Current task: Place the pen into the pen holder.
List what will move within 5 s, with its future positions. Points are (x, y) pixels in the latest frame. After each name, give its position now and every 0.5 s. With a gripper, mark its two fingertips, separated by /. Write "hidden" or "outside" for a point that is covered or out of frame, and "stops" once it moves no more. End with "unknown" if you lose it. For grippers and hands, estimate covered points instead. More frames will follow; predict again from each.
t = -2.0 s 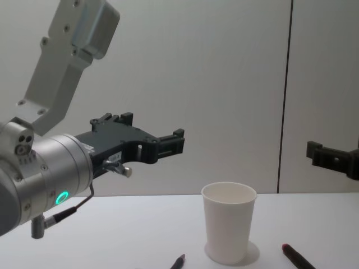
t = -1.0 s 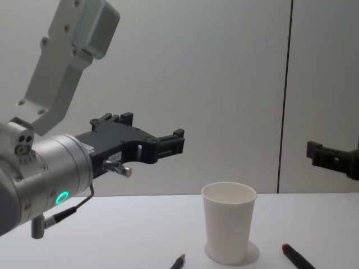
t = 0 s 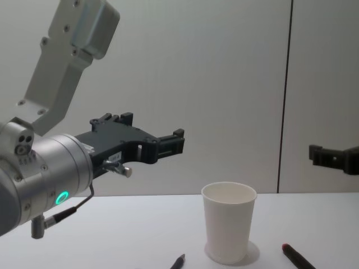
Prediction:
black marker with red ends: (312, 268) (312, 268) (312, 268) (312, 268) (312, 268) (312, 268) (312, 268) (315, 266) (314, 228) (311, 183) (297, 135)
right gripper: (312, 151)/(358, 145) (300, 187)/(348, 177) (293, 222)/(339, 211) (291, 247)/(334, 237) (293, 263)/(332, 254) (301, 266)/(325, 261) (309, 268)/(319, 268) (307, 265)/(316, 261) (306, 224)/(316, 220) (304, 179)/(315, 174) (291, 133)/(303, 128)

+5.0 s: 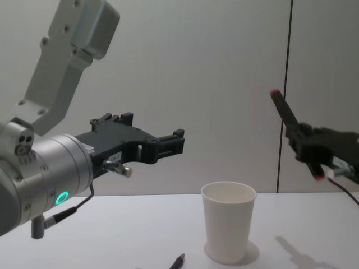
black marker with red ends: (297, 135) (269, 113) (252, 125) (234, 138) (221, 161) (220, 206) (219, 212) stops
right gripper: (291, 133)/(303, 128) (263, 112)/(275, 106) (246, 124)/(258, 119) (229, 136)/(240, 131) (212, 146)/(225, 141) (200, 147)/(228, 141) (199, 142)/(237, 133) (219, 128)/(260, 123) (255, 116)/(299, 114) (293, 118)/(340, 119) (316, 127)/(357, 128)

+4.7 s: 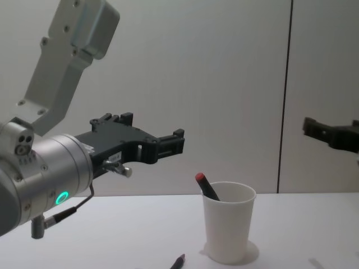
left gripper: (128, 117)/(179, 133) (128, 117)/(179, 134) (127, 123)/(178, 139) (120, 150)/(171, 163) (115, 195)/(165, 203) (123, 240)/(172, 247) (133, 265)/(178, 267) (137, 268)/(179, 268) (141, 268)/(172, 268) (145, 268)/(163, 268) (146, 268)/(158, 268)
right gripper: (308, 123)/(356, 124) (321, 129)/(358, 130) (333, 134)/(358, 135) stops

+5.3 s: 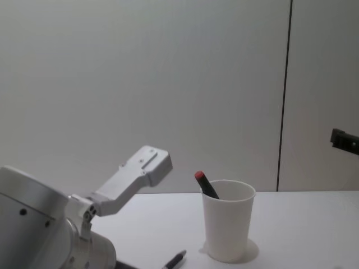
black and silver ballpoint pen: (158, 268) (145, 225) (132, 180) (135, 140) (160, 105) (196, 86) (240, 80) (272, 79) (283, 80) (287, 80) (288, 80)
left gripper: (147, 268)/(154, 268) (135, 225)/(144, 227) (123, 181)/(134, 185) (125, 142)/(137, 147) (148, 110)/(160, 115) (181, 92)/(193, 98) (223, 87)/(234, 96) (253, 88)/(263, 98) (263, 88)/(273, 99) (266, 89)/(276, 100) (266, 89)/(277, 100)
right gripper: (335, 135)/(358, 136) (335, 135)/(358, 136) (335, 135)/(358, 136) (335, 135)/(358, 136) (335, 135)/(358, 136) (335, 135)/(358, 136) (335, 135)/(358, 136) (334, 134)/(358, 135) (331, 126)/(358, 126) (333, 107)/(358, 108) (347, 87)/(358, 87)

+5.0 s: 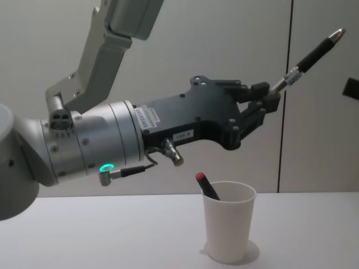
black and silver ballpoint pen: (288, 80) (288, 80) (288, 80) (288, 80) (288, 80) (288, 80) (288, 80) (287, 79) (288, 77) (291, 72) (301, 70)
left gripper: (266, 89)/(277, 100) (266, 89)/(277, 100) (266, 89)/(277, 100) (266, 89)/(277, 100) (266, 89)/(277, 100) (266, 89)/(277, 100) (266, 89)/(277, 100) (266, 89)/(277, 100) (264, 86)/(280, 103) (258, 80)/(290, 112) (254, 76)/(295, 117)
right gripper: (347, 87)/(358, 87) outside outside outside outside (312, 42)/(343, 45) (300, 50)/(319, 53) (297, 55)/(309, 58) (297, 53)/(307, 55) (298, 48)/(308, 51) (307, 46)/(317, 48)

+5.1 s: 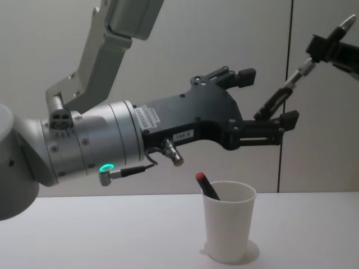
black and silver ballpoint pen: (303, 69) (323, 84) (321, 99) (306, 110) (289, 118) (272, 125) (257, 133) (248, 141) (240, 151) (237, 170) (234, 193)
right gripper: (310, 45)/(320, 48) (330, 59)/(339, 62) (325, 80)/(334, 80) (308, 94)/(318, 92) (290, 103)/(301, 101) (272, 111)/(284, 109) (256, 119)/(268, 117) (247, 127)/(261, 124) (237, 132)/(262, 126) (233, 132)/(265, 125) (231, 131)/(268, 123)

